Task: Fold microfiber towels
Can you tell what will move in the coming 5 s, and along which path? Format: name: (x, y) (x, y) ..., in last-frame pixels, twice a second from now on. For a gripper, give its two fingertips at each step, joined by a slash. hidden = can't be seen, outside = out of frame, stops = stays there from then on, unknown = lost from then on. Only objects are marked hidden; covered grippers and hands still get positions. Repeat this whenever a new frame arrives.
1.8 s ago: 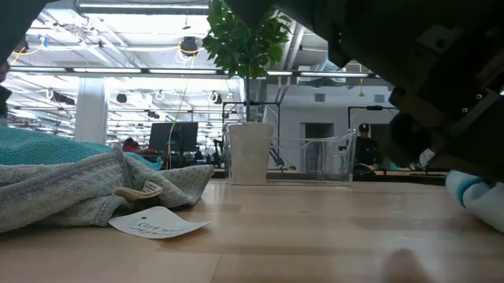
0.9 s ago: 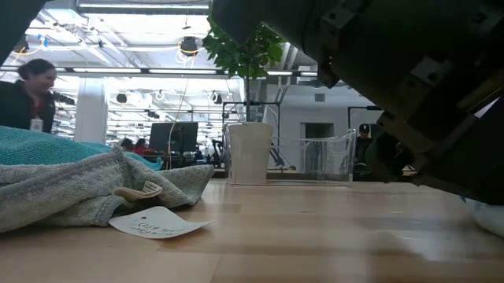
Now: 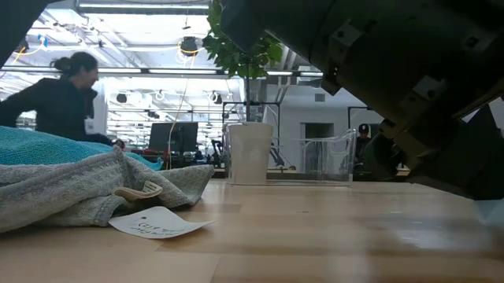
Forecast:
white towel with teal trim: (492, 214) (492, 217) (491, 221) (491, 222) (491, 222) (487, 215) (480, 205) stops
robot's right gripper: outside outside (465, 165)/(460, 170) (491, 192)/(482, 195) outside/(501, 199) (499, 178)/(499, 178) outside outside outside outside outside

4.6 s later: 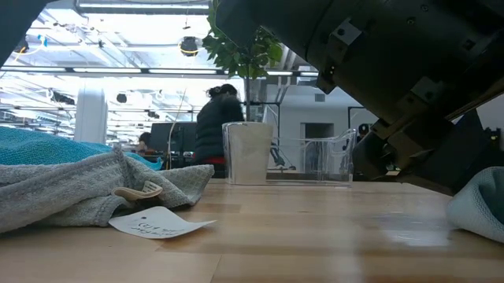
white towel with teal trim: (480, 205) (480, 205) (478, 206) (475, 208) (472, 209) (482, 196) (481, 194) (481, 199) (482, 204) (484, 203) (486, 202)

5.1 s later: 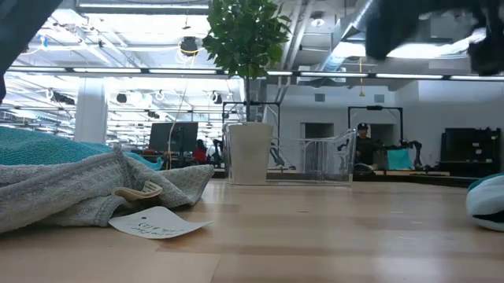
white towel with teal trim: (487, 202) (489, 199) (462, 189) stops
teal microfiber towel: (59, 153) (59, 153) (59, 153) (59, 153) (59, 153) (59, 153) (59, 153) (59, 153) (59, 153) (53, 146) (66, 140)
handwritten paper note: (159, 223) (159, 223) (159, 223) (159, 223) (159, 223) (159, 223) (159, 223) (159, 223) (159, 223) (160, 223) (172, 222)
robot's left gripper: outside outside outside outside outside outside outside outside outside outside (56, 103)/(57, 103)
robot's right gripper: outside outside (458, 174)/(459, 174) (369, 95)/(375, 105) (301, 109)/(309, 125) (222, 48)/(228, 61) (232, 62)/(237, 74) (232, 53)/(236, 68) (237, 55)/(241, 70) (239, 55)/(243, 71) (277, 33)/(276, 57)

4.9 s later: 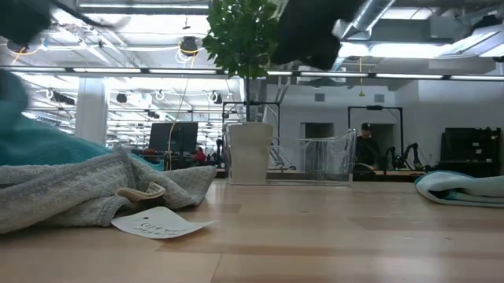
teal microfiber towel: (47, 140) (140, 138) (214, 137) (213, 139) (214, 142) (215, 142) (215, 140) (209, 131) (241, 139) (319, 160) (380, 174)
handwritten paper note: (161, 223) (214, 215) (256, 208) (256, 208) (256, 207) (258, 207) (260, 207) (262, 207) hidden hidden hidden
gray waffle-weave towel: hidden hidden (137, 211) (137, 211) (139, 211) (142, 211) (146, 211) (150, 211) (146, 212) (144, 216) (146, 219)
light green towel: hidden hidden (107, 141) (104, 143) (104, 144) (107, 145) (110, 146) (115, 146) (115, 146) (117, 148) (120, 149)
robot's left gripper: outside (180, 121)/(181, 120) (194, 124)/(195, 123) (194, 124)/(195, 123) (195, 123)/(196, 122) (195, 123)/(197, 122) (205, 115)/(206, 114) (207, 113)/(208, 112) (204, 111)/(211, 105) (184, 118)/(208, 84) (186, 116)/(212, 81)
robot's right gripper: (275, 40)/(273, 63) outside/(266, 29) (196, 67)/(210, 75) (170, 117)/(191, 109) (167, 134)/(189, 127) (162, 126)/(186, 120) (165, 129)/(187, 124) (171, 100)/(172, 100) (237, 122)/(237, 122) (400, 148)/(399, 148) outside

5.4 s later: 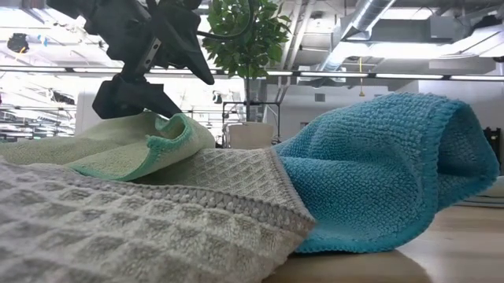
teal microfiber towel: (383, 173) (383, 173) (382, 177) (397, 187) (437, 202) (457, 212) (461, 211) (461, 212) (449, 190) (382, 127) (364, 99)
handwritten paper note: hidden hidden hidden hidden (461, 266) (478, 268) (484, 270) stops
gray waffle-weave towel: (146, 219) (146, 219) (146, 219) (166, 217) (218, 213) (240, 212) (244, 212) (244, 212) (244, 213) (238, 218) (232, 224)
light green towel: (120, 149) (120, 149) (120, 149) (122, 147) (129, 142) (133, 142) (135, 143) (135, 143) (135, 143) (134, 150) (134, 150)
robot's left gripper: (188, 116)/(212, 81) (190, 116)/(215, 81) (191, 117)/(216, 84) (192, 118)/(217, 86) (262, 47)/(263, 7) (366, 87)/(365, 68) (381, 169)/(379, 165) (360, 188)/(356, 190) (353, 151)/(353, 151) (287, 52)/(287, 52) (263, 28)/(263, 28)
robot's right gripper: outside (438, 16)/(448, 91) (377, 112)/(395, 167) (426, 131)/(427, 135) outside outside outside outside outside outside (497, 53)/(497, 53)

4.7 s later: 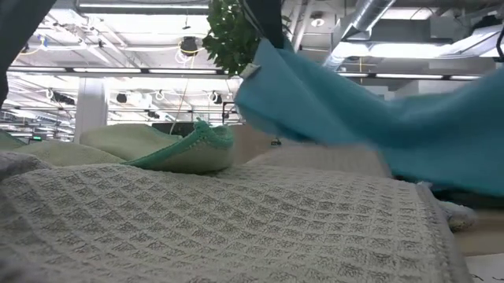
teal microfiber towel: (378, 123) (354, 83) (340, 105) (334, 121) (327, 137) (332, 162) (346, 184) stops
gray terry towel: (433, 212) (433, 212) (433, 212) (434, 212) (434, 212) (433, 213) (430, 214) (425, 214) stops
handwritten paper note: (484, 270) (484, 270) (484, 270) (484, 270) (484, 270) (482, 270) (479, 270) (474, 270) stops
gray waffle-weave towel: (235, 222) (230, 226) (230, 226) (230, 226) (230, 226) (228, 225) (223, 225) (219, 224) stops
light green towel: (134, 150) (134, 150) (134, 150) (134, 150) (134, 150) (131, 151) (124, 152) (110, 151) (98, 149) stops
robot's left gripper: (278, 47)/(278, 47) (250, 16)/(250, 16) (217, 44)/(217, 44) (222, 66)/(222, 66) (173, 102)/(173, 102) (144, 152)/(144, 152) (113, 188)/(113, 188) (85, 173)/(75, 174) (75, 138)/(20, 113) (170, 27)/outside (237, 44)/(238, 25)
robot's right gripper: outside (461, 57)/(461, 57) (454, 73)/(454, 73) (425, 80)/(425, 80) outside outside outside outside outside outside outside

